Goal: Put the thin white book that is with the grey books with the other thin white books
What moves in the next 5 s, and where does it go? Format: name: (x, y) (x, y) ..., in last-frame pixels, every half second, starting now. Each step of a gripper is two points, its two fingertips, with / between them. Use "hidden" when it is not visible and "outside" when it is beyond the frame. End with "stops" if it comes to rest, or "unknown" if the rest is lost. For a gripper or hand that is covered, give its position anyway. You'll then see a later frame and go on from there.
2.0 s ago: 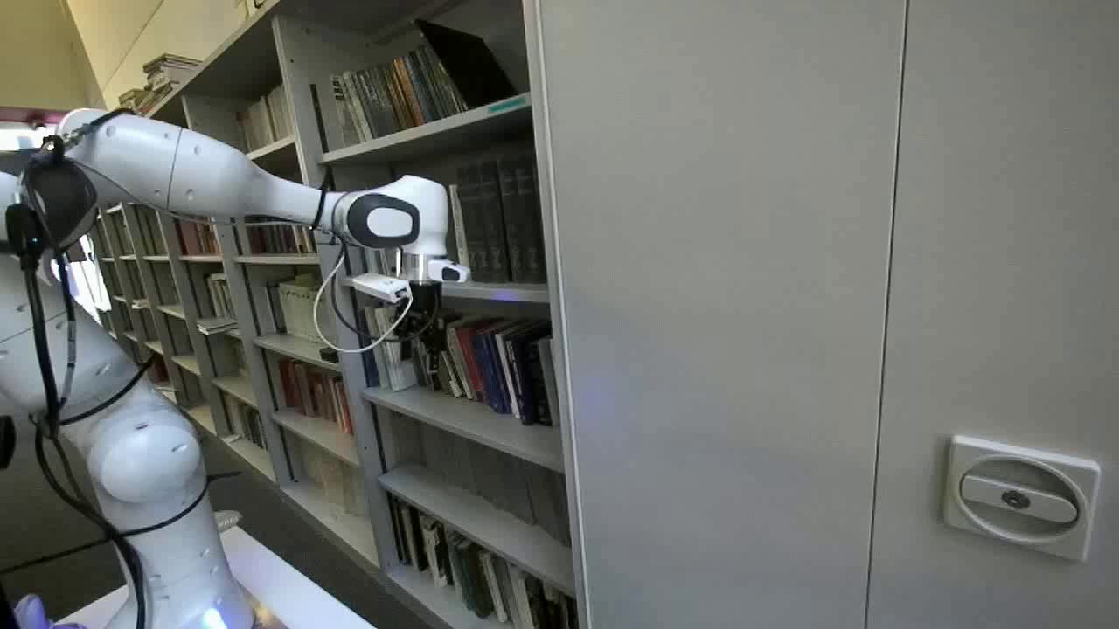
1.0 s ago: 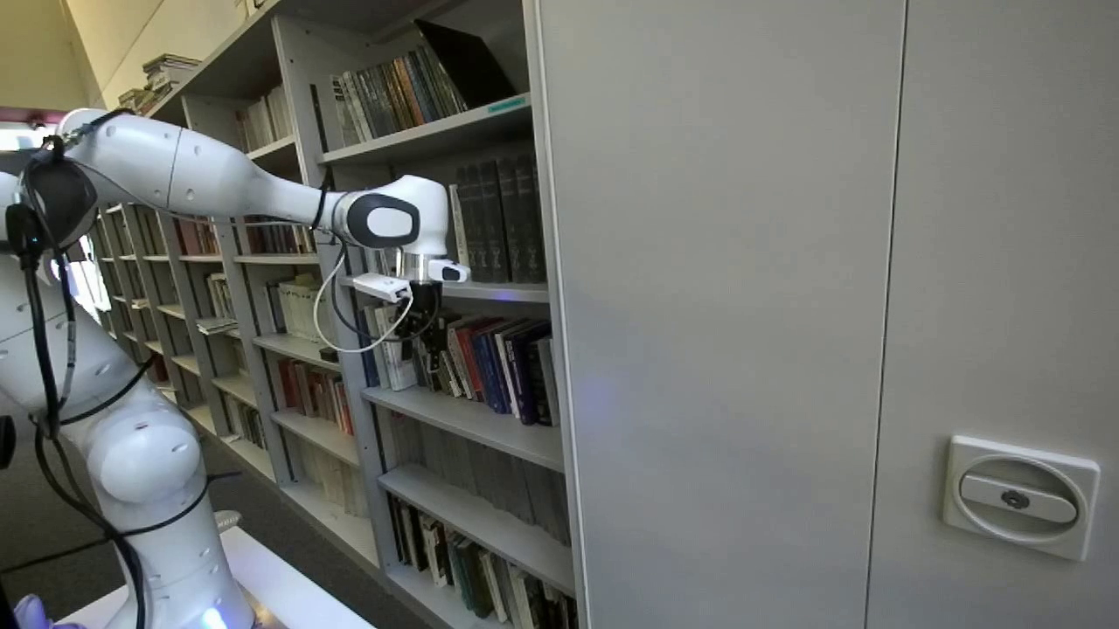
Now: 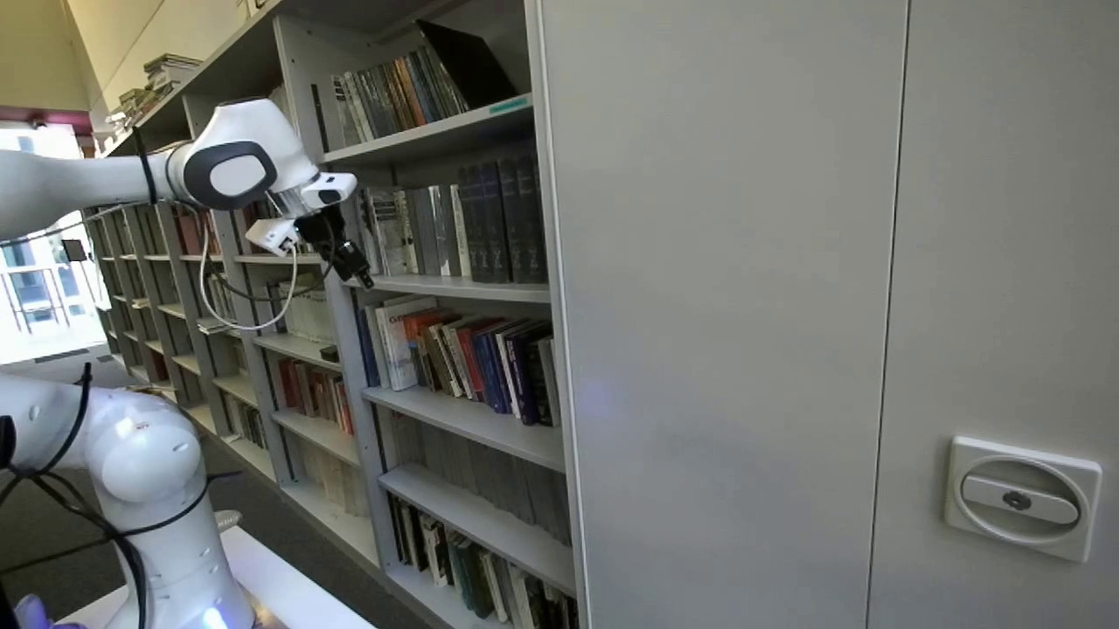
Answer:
gripper: (371, 288)/(351, 279) (369, 292)/(349, 282) (377, 266)/(353, 261) (346, 224)/(319, 232) (339, 211)/(314, 226) (339, 211)/(314, 226) (352, 186)/(330, 204) (389, 151)/(370, 170) (402, 179)/(383, 197) (411, 205)/(393, 223) (432, 203)/(415, 222)

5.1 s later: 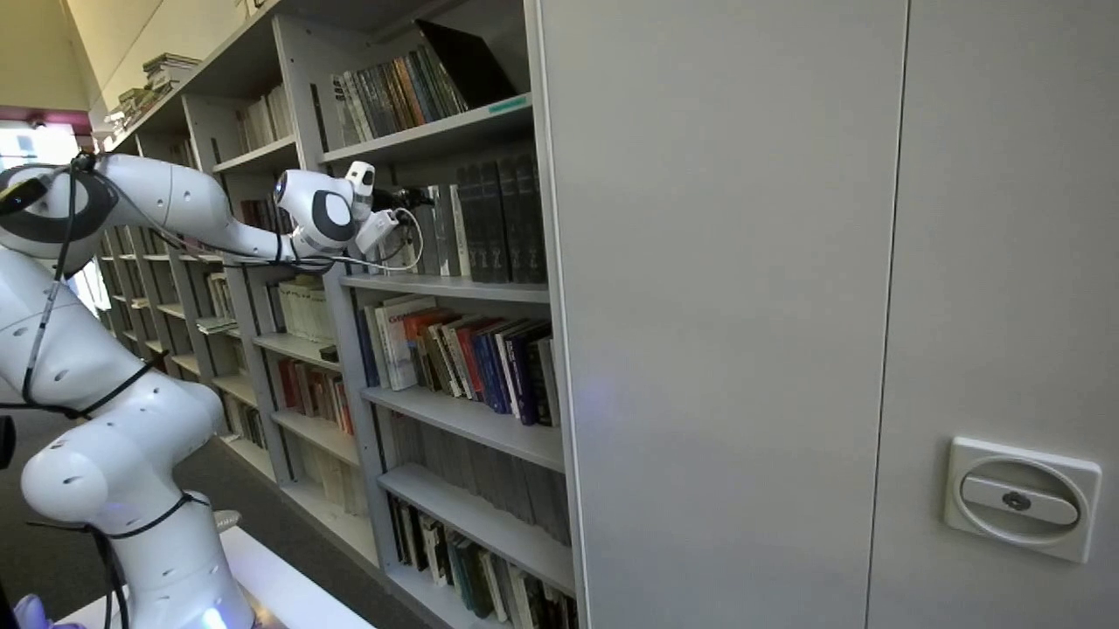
thin white book: (444, 231) (444, 231) (444, 231) (444, 231) (444, 231) (446, 231) (448, 231) (450, 229) (448, 225) (434, 219) (411, 223)
gripper: (432, 203)/(415, 221) (433, 204)/(416, 223) (442, 189)/(427, 208) (459, 207)/(443, 224) (474, 215)/(456, 230) (478, 218)/(467, 226) (477, 221)/(475, 223) (465, 222)/(463, 223) (441, 212)/(439, 214) (420, 208)/(418, 209) (394, 214)/(392, 215)

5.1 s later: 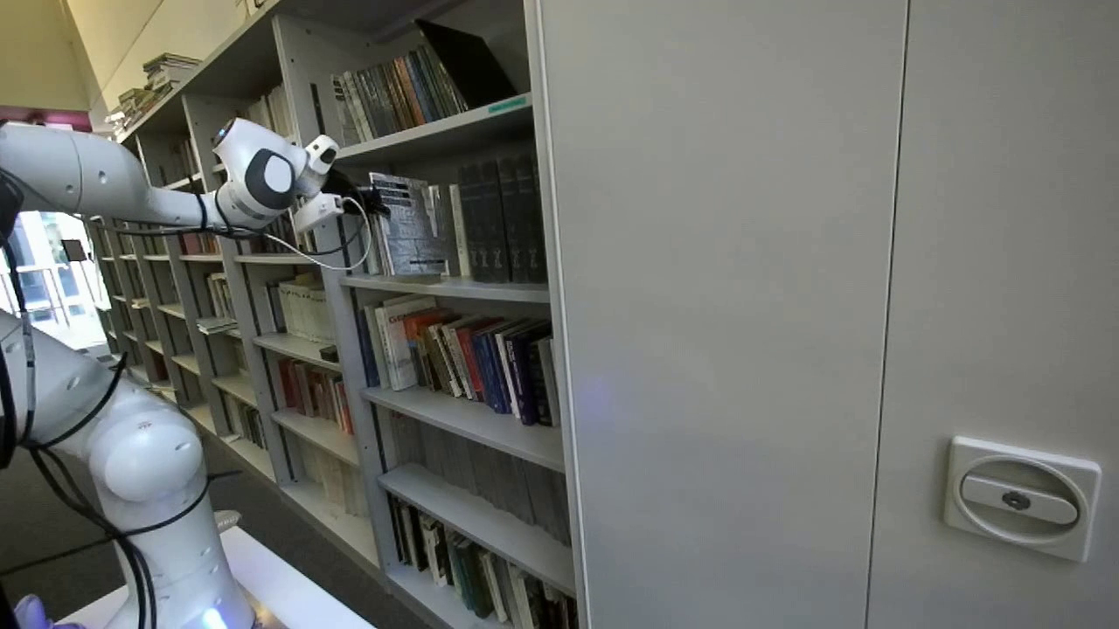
thin white book: (407, 224) (373, 215) (376, 224) stops
gripper: (389, 212)/(387, 213) (358, 205)/(355, 205) (367, 214)/(365, 215) (383, 207)/(380, 208) (378, 206)/(376, 206) (376, 208)/(374, 208) (372, 208)/(369, 209) (373, 210)/(371, 211) (379, 218)/(376, 219) (374, 205)/(371, 206) (377, 216)/(375, 216)

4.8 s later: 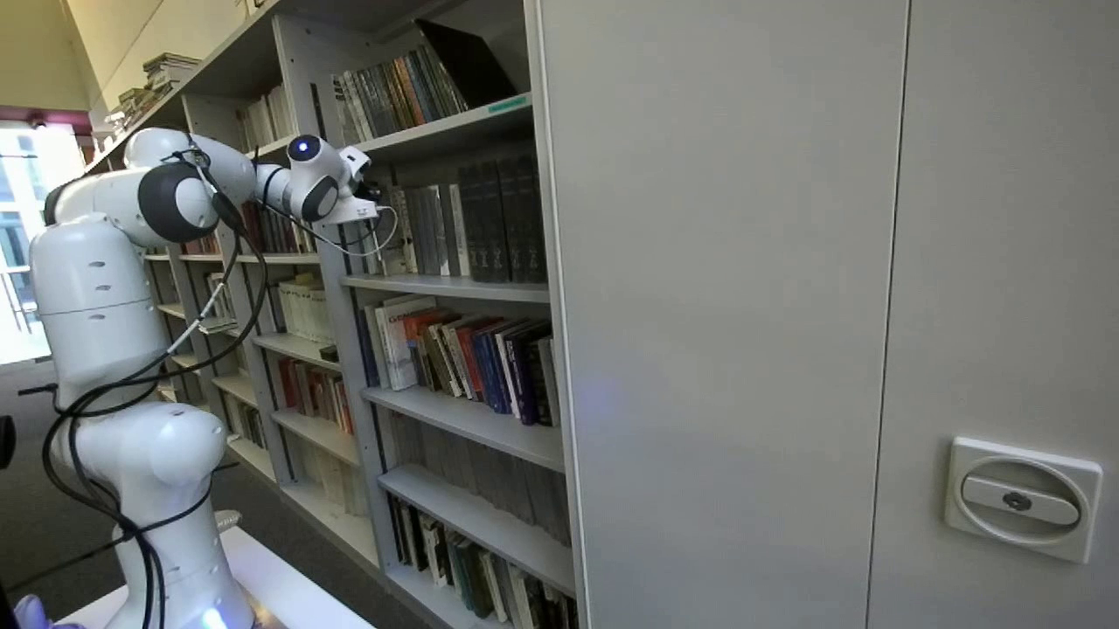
gripper: (374, 208)/(371, 208) (380, 224)/(378, 224) (381, 222)/(378, 223) (369, 224)/(366, 224) (390, 223)/(387, 223) (398, 224)/(396, 225) (393, 226)/(390, 226) (395, 226)/(392, 226) (396, 227)/(394, 226) (409, 239)/(396, 238) (417, 229)/(393, 234)

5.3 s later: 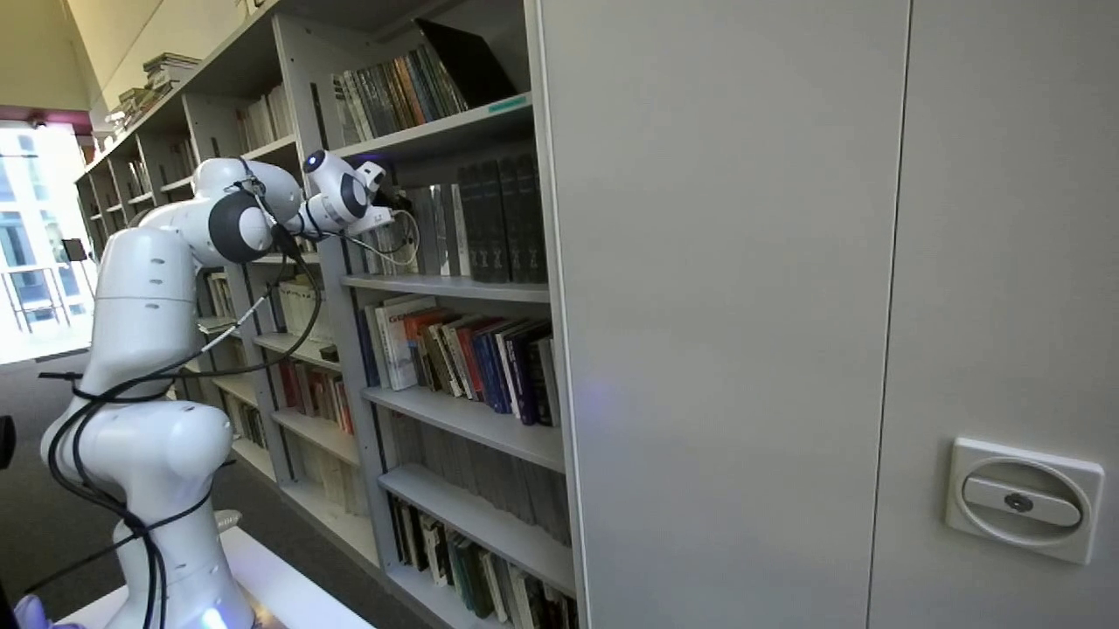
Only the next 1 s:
gripper: (413, 214)/(389, 223) (409, 211)/(386, 224) (403, 226)/(377, 242)

